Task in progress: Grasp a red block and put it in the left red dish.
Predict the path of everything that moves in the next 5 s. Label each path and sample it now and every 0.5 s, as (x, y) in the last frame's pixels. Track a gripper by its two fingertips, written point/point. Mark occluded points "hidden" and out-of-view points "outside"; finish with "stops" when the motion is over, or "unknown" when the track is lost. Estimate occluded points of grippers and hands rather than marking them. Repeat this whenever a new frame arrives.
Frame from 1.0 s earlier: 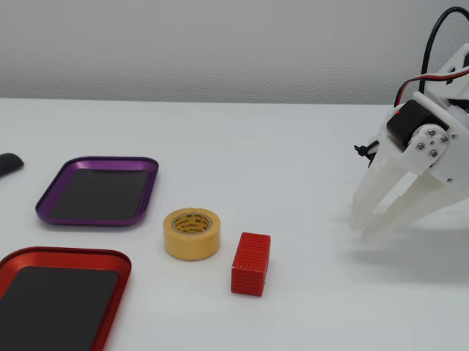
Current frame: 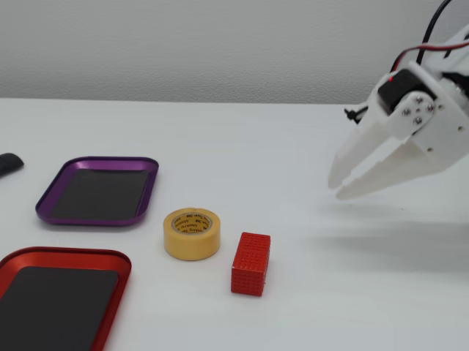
red block: (251, 264) (251, 264) (251, 264) (251, 264) (251, 264) (274, 264) (207, 154) (84, 197) (15, 315) (2, 327) (2, 324)
white robot gripper: (331, 186)/(338, 197) (290, 194)/(331, 199) (219, 259)/(299, 256) (204, 271)/(283, 268) (220, 267)/(287, 263) (245, 266)/(291, 262) (166, 145)/(227, 151) (47, 177)/(110, 201) (0, 282)/(53, 297) (19, 236)/(80, 258) (65, 160)/(143, 178)

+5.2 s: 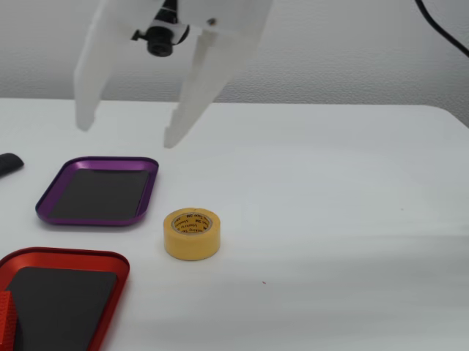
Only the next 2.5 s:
white robot gripper: (84, 129)/(168, 146) (257, 109)/(325, 122) (306, 169)/(355, 195) (317, 212)/(361, 241) (338, 224)/(367, 245) (359, 236)/(374, 249)

